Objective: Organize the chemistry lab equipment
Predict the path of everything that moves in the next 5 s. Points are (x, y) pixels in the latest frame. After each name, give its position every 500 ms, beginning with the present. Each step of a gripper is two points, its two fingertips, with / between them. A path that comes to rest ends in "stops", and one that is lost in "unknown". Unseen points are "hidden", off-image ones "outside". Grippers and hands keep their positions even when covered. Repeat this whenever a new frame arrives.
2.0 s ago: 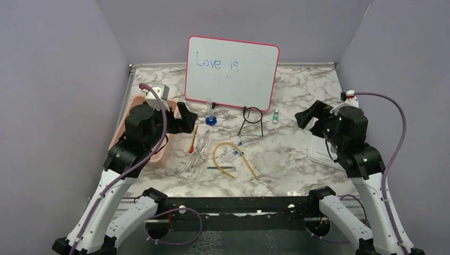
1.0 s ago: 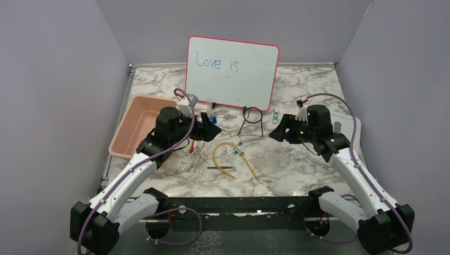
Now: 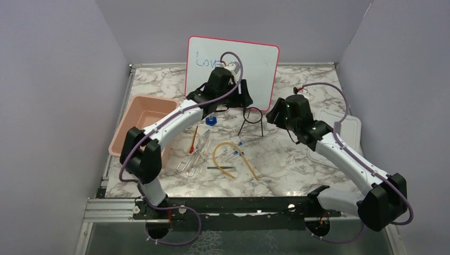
black wire tripod stand: (251, 120) (251, 120) (251, 120) (251, 111) (212, 100) (154, 100) (149, 123) (146, 121) stops
robot's left gripper: (239, 101)/(251, 101) (245, 110)/(252, 113) (250, 110)/(251, 113) (252, 108)/(252, 108) (207, 63)/(207, 63) (140, 100)/(140, 100) (138, 121)/(138, 121) (133, 124)/(133, 124) (129, 124)/(134, 118) (127, 102)/(140, 93) (186, 107)/(201, 108)
robot's right gripper: (267, 115)/(278, 119) (269, 129)/(280, 133) (270, 128)/(280, 132) (272, 127)/(283, 131) (271, 127)/(281, 131) (266, 130)/(276, 134) (264, 135)/(273, 138) (263, 136)/(273, 139) (263, 136)/(273, 139) (262, 132)/(273, 135) (254, 135)/(267, 136)

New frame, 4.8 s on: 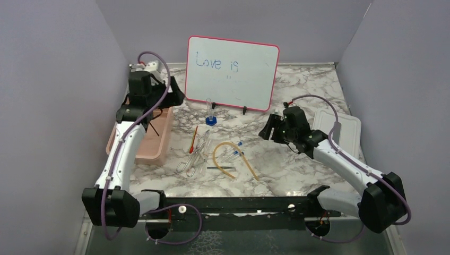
graduated cylinder with blue base: (210, 113) (210, 113) (210, 113) (210, 112) (211, 108) (224, 111) (229, 119) (230, 115) (229, 106) (214, 106) (181, 112)
robot's left gripper: (167, 97)/(183, 95) (198, 120)/(210, 120) (203, 109)/(215, 110) (206, 106)/(212, 107) (207, 94)/(211, 94) (224, 107)/(227, 107) (229, 111)/(231, 112) (229, 109)/(233, 110) (232, 109)/(234, 110) (210, 93)/(212, 94) (161, 118)/(164, 118)
robot's right gripper: (259, 134)/(272, 137) (246, 137)/(257, 138) (243, 131)/(254, 132) (246, 132)/(257, 133) (242, 130)/(252, 128) (230, 121)/(237, 116) (225, 132)/(228, 128) (228, 129)/(229, 127) (225, 123)/(226, 122) (232, 120)/(237, 116) (239, 129)/(246, 126)

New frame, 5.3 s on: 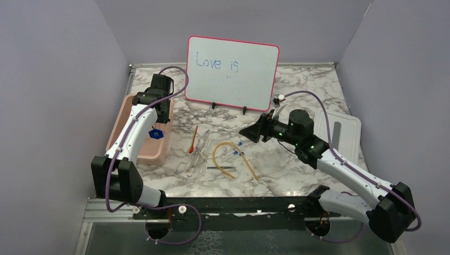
pink plastic bin: (140, 130) (141, 129) (143, 129) (144, 129) (142, 130) (143, 130) (143, 130) (143, 129) (146, 120) (150, 115) (150, 114)
black wire tripod stand: (143, 120) (143, 120) (146, 120) (147, 120) (146, 120) (146, 120) (146, 120) (146, 119) (147, 112) (148, 108) (148, 108)
graduated cylinder with blue base: (160, 116) (160, 121) (162, 122) (165, 122) (163, 129) (160, 133) (160, 133) (160, 132) (162, 123) (166, 117) (166, 117)
robot's left gripper: (157, 121)/(160, 121) (156, 128)/(159, 128) (160, 130)/(163, 131) (162, 131)/(165, 131) (159, 128)/(163, 128) (159, 122)/(164, 121) (159, 112)/(172, 111) (170, 116)/(174, 115) (173, 104)/(175, 103) (172, 93)/(179, 90) (161, 96)/(171, 94)
robot's right gripper: (240, 132)/(247, 128) (241, 133)/(249, 129) (243, 135)/(250, 130) (244, 135)/(251, 130) (244, 135)/(251, 130) (244, 135)/(251, 130) (244, 134)/(251, 130) (244, 134)/(251, 130) (244, 134)/(251, 131) (241, 137)/(249, 135) (209, 155)/(218, 154)

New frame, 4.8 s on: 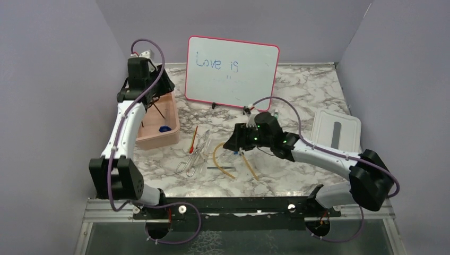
white clay triangle: (203, 144) (203, 144) (203, 144) (203, 144) (205, 140) (215, 125) (219, 118) (217, 114) (213, 102) hidden hidden
robot's left gripper: (165, 88)/(174, 85) (167, 110)/(178, 108) (176, 120)/(187, 120) (176, 120)/(188, 121) (178, 121)/(191, 120) (208, 121)/(216, 124) (219, 122)/(220, 126) (219, 126)/(219, 126) (208, 106)/(208, 106) (156, 113)/(156, 113) (152, 130)/(152, 130)
robot's right gripper: (223, 147)/(233, 145) (201, 157)/(209, 157) (200, 160)/(206, 161) (203, 161)/(205, 161) (206, 151)/(208, 151) (227, 121)/(228, 120) (226, 121)/(226, 120) (225, 120)/(225, 119) (230, 107)/(238, 103) (236, 121)/(246, 120) (237, 129)/(247, 129)

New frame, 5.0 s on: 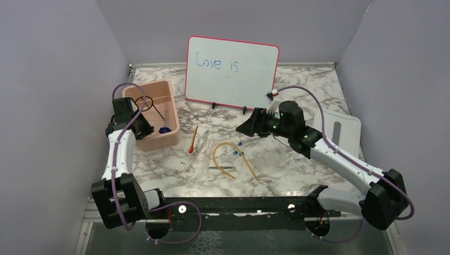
short clear glass tube: (209, 147) (209, 147) (209, 147) (209, 147) (209, 147) (209, 147) hidden hidden (200, 133) (170, 118) (166, 119)
robot's left gripper: (152, 130)/(152, 130) (151, 131)/(153, 130) (137, 128)/(143, 123) (158, 100)/(166, 99) (205, 122)/(213, 125) (204, 139)/(216, 141) (204, 152)/(211, 153) (208, 157)/(210, 157) (209, 129)/(210, 129) (164, 100)/(166, 100) (165, 110)/(167, 110)
robot's right gripper: (237, 129)/(246, 129) (235, 131)/(244, 130) (234, 132)/(244, 132) (235, 134)/(244, 135) (243, 130)/(254, 133) (248, 139)/(259, 143) (249, 142)/(258, 146) (249, 142)/(257, 145) (250, 139)/(258, 142) (249, 136)/(257, 140) (245, 138)/(253, 141)

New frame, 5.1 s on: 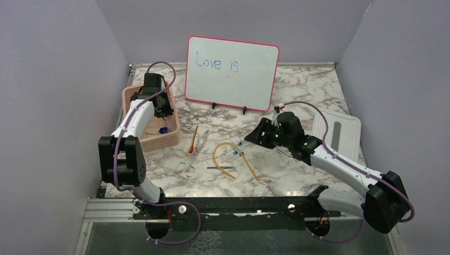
long thin glass pipette: (198, 152) (198, 152) (198, 152) (198, 152) (198, 152) (198, 152) (198, 152) (201, 148) (206, 140) (209, 133) (205, 128)
robot's left gripper: (169, 114)/(171, 114) (167, 115)/(174, 113) (167, 102)/(175, 101) (196, 119)/(203, 120) (169, 103)/(179, 102) (164, 106)/(176, 105) (164, 106)/(176, 105) (164, 108)/(177, 106) (173, 113)/(188, 112) (201, 119)/(210, 120) (209, 123)/(210, 123)
robot's right gripper: (245, 139)/(253, 142) (245, 141)/(253, 143) (244, 138)/(254, 138) (224, 153)/(231, 150) (202, 161)/(210, 156) (195, 156)/(202, 156) (193, 155)/(198, 156) (202, 156)/(203, 156) (211, 150)/(211, 150) (208, 136)/(208, 136) (206, 133)/(206, 133)

